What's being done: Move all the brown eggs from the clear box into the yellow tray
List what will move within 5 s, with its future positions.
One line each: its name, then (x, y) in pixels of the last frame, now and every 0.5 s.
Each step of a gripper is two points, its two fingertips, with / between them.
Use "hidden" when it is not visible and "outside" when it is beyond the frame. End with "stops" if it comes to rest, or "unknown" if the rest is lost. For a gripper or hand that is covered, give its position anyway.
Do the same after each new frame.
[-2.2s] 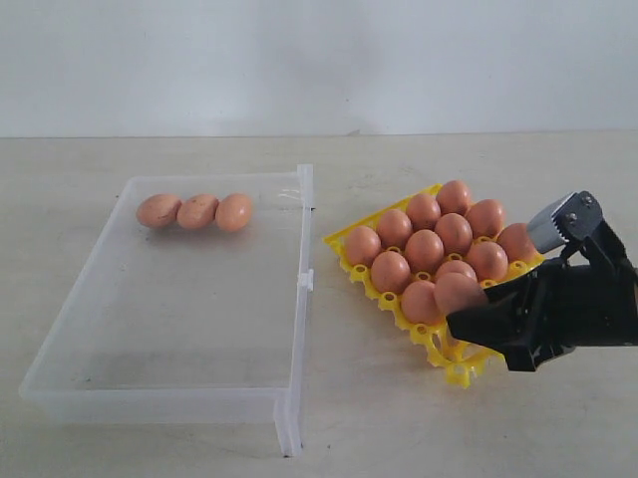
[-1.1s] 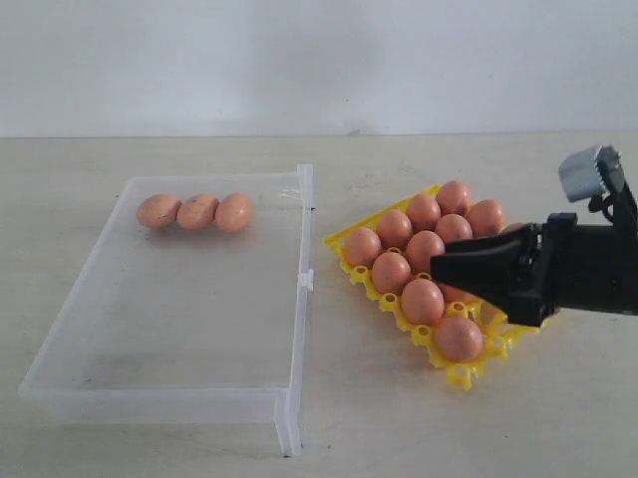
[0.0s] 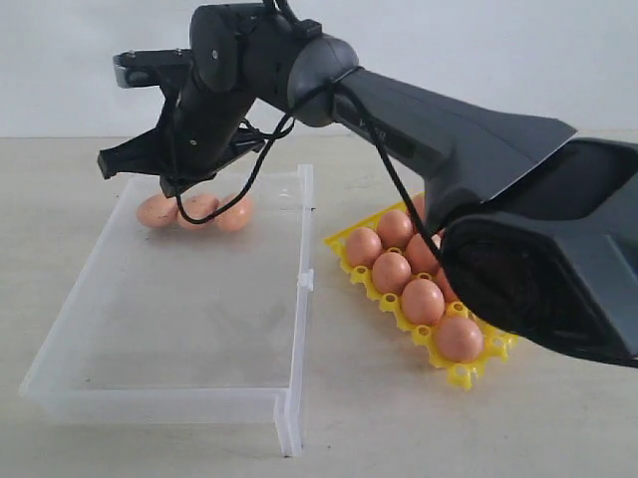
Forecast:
brown egg: (233, 212) (233, 212) (225, 215) (213, 215) (202, 214) (201, 214) (196, 214) (184, 217) (180, 223) (197, 224) (205, 223)
brown egg: (197, 211) (197, 211) (184, 211) (173, 211) (167, 210) (166, 210) (162, 213) (151, 215) (145, 221) (161, 224) (169, 224)
brown egg: (158, 210) (158, 210) (145, 209) (135, 208) (131, 208) (131, 208) (128, 209) (119, 210) (117, 214) (133, 216) (140, 217)
clear plastic box: (185, 303) (185, 303) (163, 301) (146, 301) (142, 301) (142, 301) (142, 301) (134, 302) (125, 310) (136, 314) (147, 314)
robot's right gripper: (172, 187)/(176, 186) (212, 190)/(254, 200) (218, 198)/(258, 209) (199, 201)/(240, 210) (185, 192)/(229, 201) (162, 189)/(207, 193) (178, 206)/(221, 208) (184, 205)/(219, 206) (214, 237)/(215, 237) (272, 217)/(272, 217) (213, 203)/(213, 203)

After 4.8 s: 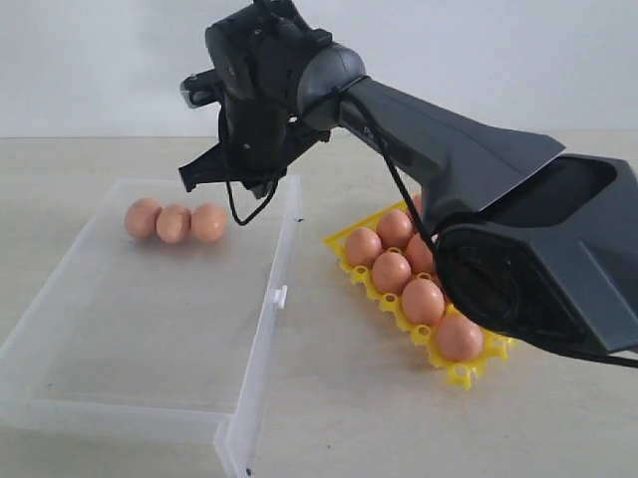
brown egg: (208, 222) (201, 223) (201, 222) (204, 222) (208, 221) (205, 221) (206, 218) (215, 217) (210, 200) (285, 168) (414, 128)
robot's right gripper: (263, 190)/(263, 190) (186, 200)/(186, 200) (188, 214)/(188, 214) (152, 213)/(202, 202) (151, 201)/(207, 196) (182, 197)/(237, 194) (185, 195)/(239, 197) (202, 208)/(240, 210) (188, 213)/(229, 211) (74, 124)/(123, 100) (254, 105)/(304, 75)

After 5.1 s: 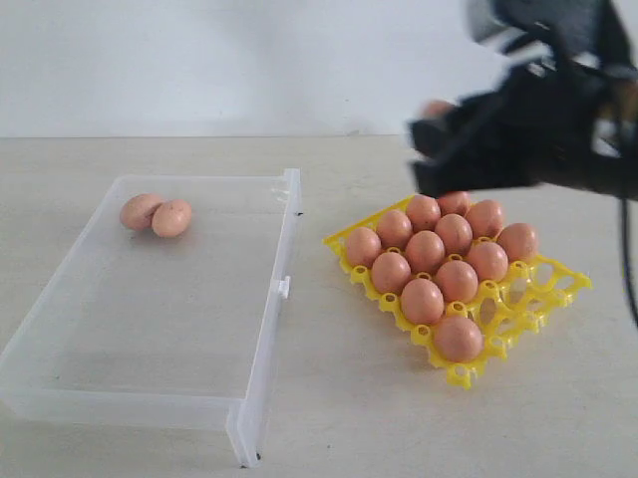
brown egg: (440, 119) (556, 235) (503, 275) (485, 297) (490, 308) stops
brown egg: (171, 218) (171, 218) (171, 218) (171, 218) (171, 218) (171, 218) (171, 218) hidden (171, 218) (177, 222) (183, 225)
clear plastic box: (153, 305) (153, 305) (153, 305) (153, 305) (153, 305) (153, 305) (153, 305) (153, 305) (153, 305) (170, 307) (187, 309)
robot's right gripper: (417, 137)/(467, 115) (500, 247)/(537, 216) (481, 289)/(503, 261) (470, 296)/(492, 271) (464, 295)/(499, 259) (395, 113)/(428, 95) (121, 169)/(121, 169) (161, 255)/(161, 255) (197, 244)/(197, 244) (275, 300)/(275, 300) (277, 245)/(277, 245)

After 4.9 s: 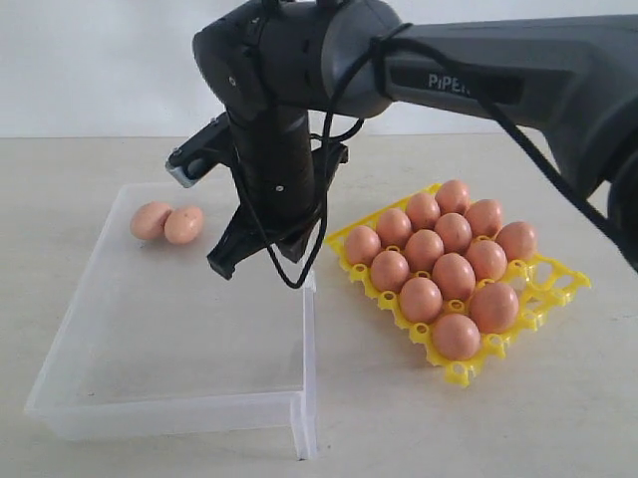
brown egg: (183, 225) (181, 223) (181, 223) (183, 222) (185, 220) (175, 212) (134, 189) hidden hidden (588, 140) hidden
robot's right gripper: (293, 256)/(293, 256) (154, 189)/(180, 182) (140, 186)/(185, 182) (173, 238)/(220, 231) (169, 224)/(208, 222) (176, 226)/(216, 214) (63, 173)/(113, 151) (119, 134)/(174, 103) (594, 184)/outside (575, 170)/(625, 152) outside

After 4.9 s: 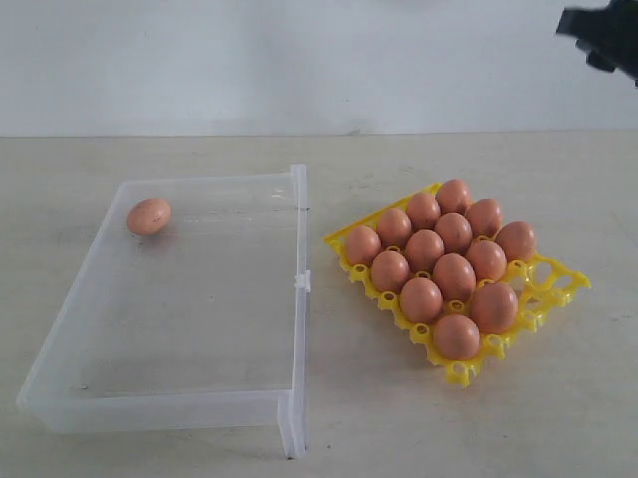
brown egg: hidden hidden (541, 223) (525, 246) (514, 260) (516, 267) (519, 285) stops
robot's right gripper: (588, 27)/(636, 41) outside (532, 225)/(551, 223) (505, 264)/(527, 250) (503, 273)/(525, 260) (506, 272)/(530, 262) (502, 274)/(538, 261) (485, 146)/(518, 146) (157, 204)/(157, 204) (230, 352)/(230, 351) (261, 361)/(261, 361)

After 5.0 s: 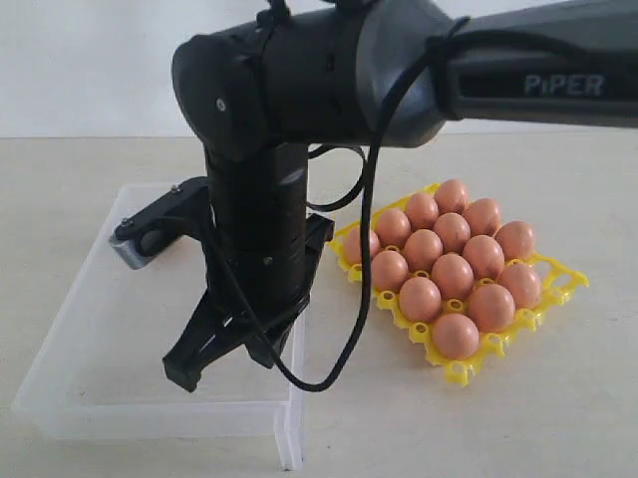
brown egg: hidden hidden hidden (157, 220) (153, 227) (152, 233) (152, 233) (152, 233) (151, 236) (149, 249) (149, 249)
clear plastic box: (179, 311) (179, 311) (179, 311) (182, 311) (192, 312) (200, 312) (201, 312) (201, 312) (208, 312) (233, 315) (233, 315)
robot's right gripper: (261, 361)/(261, 361) (137, 257)/(153, 210) (147, 232)/(175, 184) (132, 221)/(178, 191) (297, 298)/(297, 298) (316, 302)/(317, 302) (281, 311)/(281, 311) (305, 292)/(306, 292) (305, 339)/(305, 339) (349, 362)/(349, 362) (192, 233)/(234, 211)

